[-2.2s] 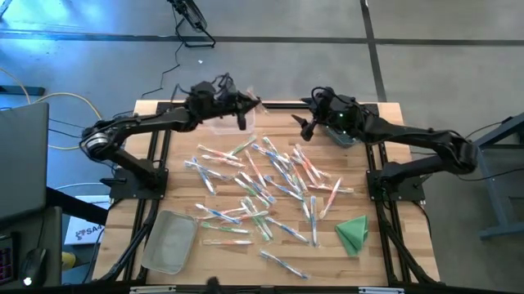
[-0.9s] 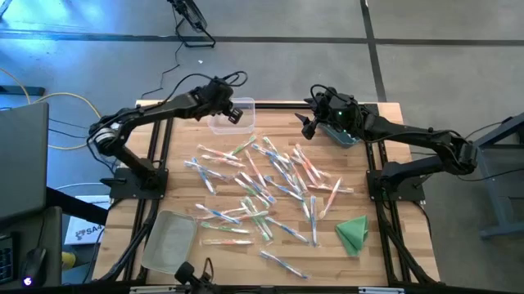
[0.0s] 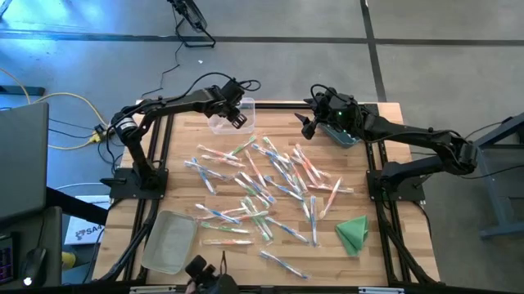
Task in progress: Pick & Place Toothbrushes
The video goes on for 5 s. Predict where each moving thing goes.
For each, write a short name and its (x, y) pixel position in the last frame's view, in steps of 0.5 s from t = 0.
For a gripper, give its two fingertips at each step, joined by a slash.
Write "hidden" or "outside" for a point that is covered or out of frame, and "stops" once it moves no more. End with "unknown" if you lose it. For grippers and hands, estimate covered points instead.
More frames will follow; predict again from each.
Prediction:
robot's left gripper: (230, 108)/(235, 112) (230, 108)/(235, 113) (232, 107)/(233, 107) (225, 113)/(225, 113) (210, 119)/(210, 119) (196, 131)/(196, 131) (193, 128)/(193, 128) stops
robot's right gripper: (295, 113)/(303, 101) (295, 113)/(303, 101) (296, 116)/(304, 104) (297, 115)/(304, 104) (299, 111)/(306, 101) (299, 109)/(305, 98) (295, 104)/(302, 93) (287, 97)/(294, 87) (284, 99)/(291, 89) (285, 107)/(291, 96) (286, 125)/(293, 115)

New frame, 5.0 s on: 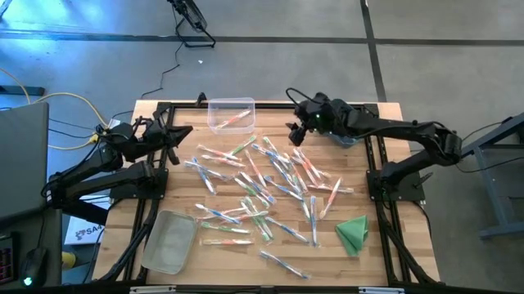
wrapped orange toothbrush: (309, 163) (309, 163) (309, 163) (309, 163) (309, 163) (308, 163) (307, 154) (299, 124) (296, 103) (294, 82) (277, 84)
robot's left gripper: (193, 127)/(193, 127) (193, 126)/(193, 126) (193, 128)/(193, 128) (194, 129)/(194, 129) (194, 129)/(194, 129) (194, 129)/(194, 129) (194, 129)/(194, 129) (193, 127)/(193, 127) (191, 123)/(191, 123) (188, 116)/(189, 116) (194, 112)/(198, 114)
robot's right gripper: (286, 125)/(293, 115) (294, 140)/(301, 131) (304, 159)/(311, 153) (307, 163)/(314, 158) (311, 169)/(317, 165) (307, 165)/(310, 164) (309, 155)/(309, 155) (303, 130)/(303, 130) (293, 107)/(293, 107) (295, 87)/(295, 87) (292, 83)/(292, 83)

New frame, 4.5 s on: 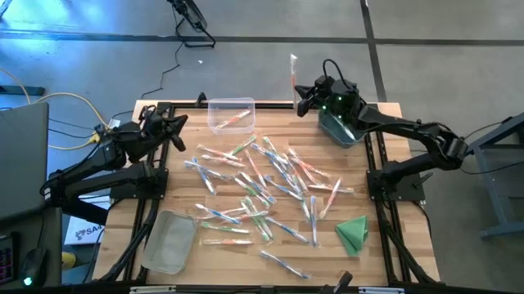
wrapped orange toothbrush: (294, 82) (277, 84) (261, 85) (251, 90) (248, 100) (245, 108) stops
robot's left gripper: (188, 116)/(189, 116) (194, 112)/(198, 114) (205, 113)/(207, 115) (214, 102)/(215, 103) (226, 99)/(227, 103) (232, 100)/(233, 104) (241, 100)/(242, 104) (243, 105)/(244, 109) stops
robot's right gripper: (295, 87)/(295, 87) (292, 83)/(292, 83) (264, 92)/(264, 92) (254, 96)/(255, 96) (253, 105)/(253, 105) (250, 113)/(250, 113) (249, 114)/(249, 114) (250, 112)/(250, 112) (249, 114)/(249, 114) stops

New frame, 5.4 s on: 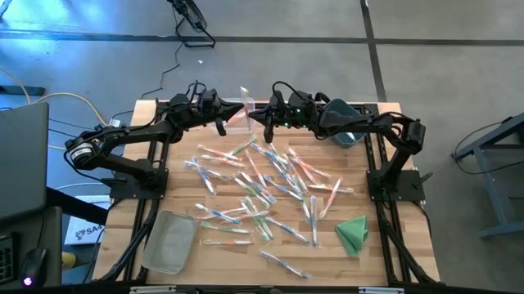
wrapped orange toothbrush: (246, 108) (246, 106) (235, 101) (225, 100) (225, 107) (225, 111) (234, 116) stops
robot's left gripper: (243, 104)/(243, 104) (242, 102)/(242, 102) (232, 96)/(232, 96) (226, 95)/(226, 95) (229, 104)/(229, 104) (224, 110)/(224, 110) (228, 109)/(230, 111) (230, 105)/(233, 108) (233, 104)/(233, 104) (225, 102)/(225, 103) (216, 103)/(216, 103)
robot's right gripper: (249, 115)/(249, 114) (249, 117)/(251, 110) (270, 101)/(273, 93) (285, 95)/(288, 88) (299, 84)/(304, 77) (310, 75)/(315, 68) stops

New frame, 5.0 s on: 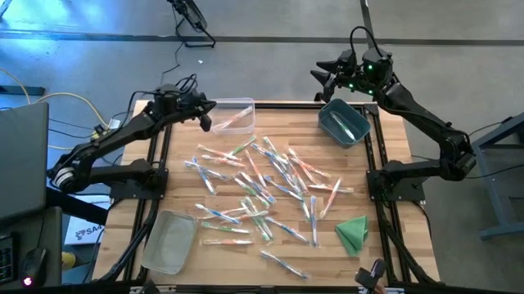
wrapped orange toothbrush: (224, 161) (224, 161) (224, 161) (224, 161) (224, 161) (224, 161) (224, 161) (224, 161) (225, 159) (228, 156) (232, 144)
robot's left gripper: (216, 103)/(216, 103) (215, 107)/(215, 107) (215, 126)/(215, 126) (218, 133)/(219, 135) (219, 147)/(219, 151) (215, 154)/(215, 158) (214, 157)/(214, 160) (214, 157)/(215, 160) (211, 159)/(211, 161) (216, 159)/(216, 159) (219, 149)/(219, 150)

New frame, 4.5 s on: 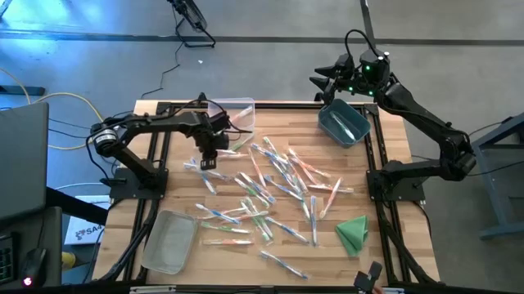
wrapped orange toothbrush: (228, 156) (232, 144) (236, 130) (232, 115) (228, 103) (230, 95) (231, 87) (234, 91) (237, 98) (237, 100) (236, 102)
robot's left gripper: (216, 159)/(216, 159) (219, 149)/(219, 150) (221, 132)/(221, 132) (218, 124)/(218, 124) (214, 100)/(214, 101) (216, 87)/(216, 87) (221, 93)/(221, 94) (223, 100)/(223, 101) (228, 109)/(228, 109) (224, 114)/(224, 114) (225, 114)/(225, 114)

